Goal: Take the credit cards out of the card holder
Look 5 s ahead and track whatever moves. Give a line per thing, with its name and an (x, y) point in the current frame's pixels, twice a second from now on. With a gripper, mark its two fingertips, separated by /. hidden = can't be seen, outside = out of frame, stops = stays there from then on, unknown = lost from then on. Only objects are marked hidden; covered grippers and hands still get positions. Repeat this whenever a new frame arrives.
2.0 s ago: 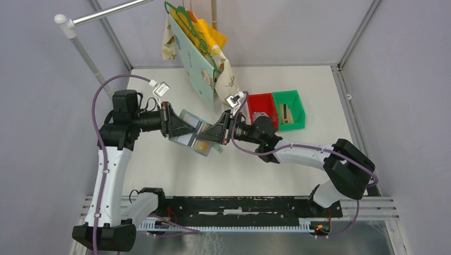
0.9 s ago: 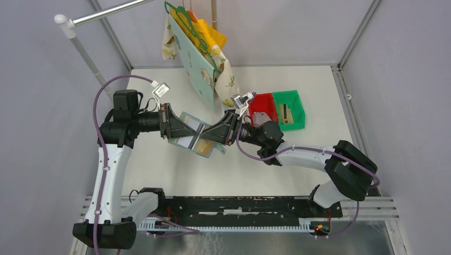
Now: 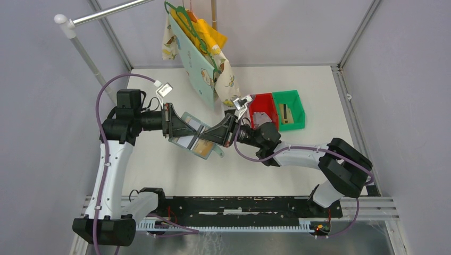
silver card with black stripe: (191, 134) (197, 139) (202, 145) (209, 150) (219, 156) (228, 161) stops
gold card: (206, 142) (206, 142) (206, 139) (206, 138) (206, 139) (206, 139) (203, 136) (199, 133) (201, 137) (202, 137) (205, 131)
robot's left gripper: (196, 131)/(197, 131) (197, 128)/(197, 129) (197, 128)/(197, 129) (197, 128)/(197, 129) (196, 127)/(197, 128) (196, 128)/(196, 129) (195, 127)/(196, 128) (188, 122)/(195, 134) (198, 139)/(199, 150) (202, 157)/(202, 157) (208, 127)/(208, 127)
robot's right gripper: (199, 136)/(199, 136) (207, 140)/(207, 140) (208, 139)/(208, 138) (205, 136)/(205, 136) (221, 135)/(222, 131) (215, 137)/(218, 130) (212, 141)/(211, 139) (206, 135)/(206, 135) (208, 156)/(208, 156) (204, 155)/(203, 151) (215, 145)/(219, 127)

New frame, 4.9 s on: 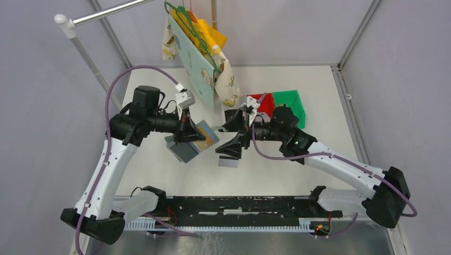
green card holder: (192, 142) (199, 121) (198, 124) (200, 140) (201, 146) (203, 144) (209, 145) (211, 147) (209, 146) (207, 143) (204, 133)
gold card: (204, 137) (207, 113) (207, 114) (201, 131) (199, 137) (200, 137) (206, 139) (207, 142) (205, 141) (202, 138) (198, 129)
robot's left gripper: (206, 137)/(206, 137) (210, 111)/(210, 111) (207, 111)/(208, 112) (205, 135)/(206, 144) (203, 149)/(202, 157) (201, 142)/(203, 150) (192, 124)/(199, 141) (201, 141)/(203, 153) (206, 145)/(206, 148) (207, 143)/(207, 143) (199, 117)/(199, 117)
robot's right gripper: (215, 149)/(218, 130) (212, 134)/(214, 119) (202, 125)/(202, 125) (200, 139)/(200, 138) (203, 146)/(203, 145) (202, 140)/(202, 140) (212, 142)/(212, 142) (212, 146)/(212, 145) (210, 152)/(210, 151) (221, 135)/(223, 121) (223, 136)/(224, 130)

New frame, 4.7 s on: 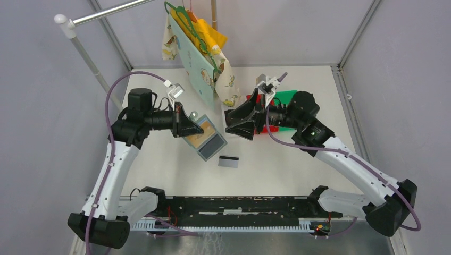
green card holder: (205, 137) (203, 129) (201, 125) (202, 128) (202, 131) (202, 131) (202, 130) (197, 131) (193, 132) (190, 137) (191, 141)
gold card: (199, 133) (197, 125) (196, 120) (197, 123) (198, 127) (200, 128) (201, 129) (226, 119) (251, 109) (281, 106) (284, 111)
robot's left gripper: (203, 130)/(203, 130) (199, 115)/(199, 115) (199, 117)/(199, 117) (198, 120)/(198, 120) (199, 122)/(199, 122) (200, 123)/(200, 123) (199, 122)/(200, 122) (199, 120)/(199, 120) (194, 118)/(194, 118) (192, 131)/(193, 131) (193, 135)/(193, 135)
robot's right gripper: (226, 127)/(228, 114) (215, 137)/(215, 133) (207, 131)/(207, 128) (203, 127)/(202, 125) (203, 129)/(203, 129) (204, 130)/(204, 130) (207, 133)/(206, 133) (211, 135)/(211, 135) (244, 124)/(244, 124) (284, 106)/(284, 106) (295, 106)/(295, 106)

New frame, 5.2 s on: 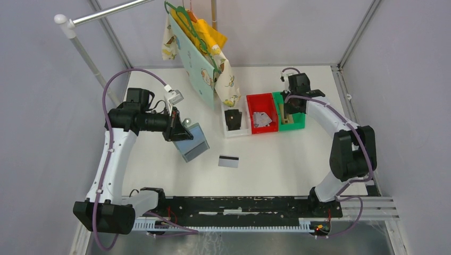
green card holder: (191, 142) (192, 143) (193, 143) (193, 147) (192, 149) (191, 153) (190, 153) (192, 153) (191, 155) (188, 155) (190, 149)
robot's left gripper: (193, 136)/(193, 136) (194, 137)/(194, 137) (194, 137)/(194, 137) (194, 141)/(194, 141) (193, 143)/(193, 144) (192, 147)/(192, 147) (192, 147)/(192, 147) (192, 146)/(192, 147) (192, 145)/(192, 146) (189, 149)/(191, 158) (187, 155)/(189, 162)
robot's right gripper: (290, 111)/(290, 111) (282, 110)/(282, 110) (277, 98)/(293, 94) (242, 117)/(256, 107) (213, 169)/(213, 151) (209, 178)/(207, 162) (207, 174)/(209, 156) (208, 162)/(211, 142) (201, 167)/(201, 165) (189, 159)/(190, 159) (191, 149)/(191, 148)

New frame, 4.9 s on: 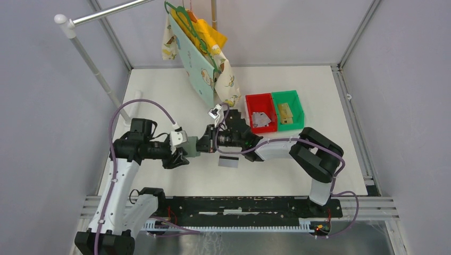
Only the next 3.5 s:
green card holder: (189, 147) (194, 158) (195, 154) (192, 153) stops
robot's left gripper: (188, 154)/(189, 161) (182, 148)/(183, 151) (178, 137)/(185, 145) (158, 124)/(173, 128) (162, 125)/(177, 126) (163, 119)/(180, 120) (159, 121)/(176, 121) (159, 121)/(176, 121)
robot's right gripper: (190, 149)/(191, 148) (199, 152)/(209, 147) (226, 131)/(243, 122) (312, 131)/(333, 140) (329, 134)/(347, 147) (315, 122)/(337, 129) (310, 122)/(332, 125) (309, 122)/(331, 125)

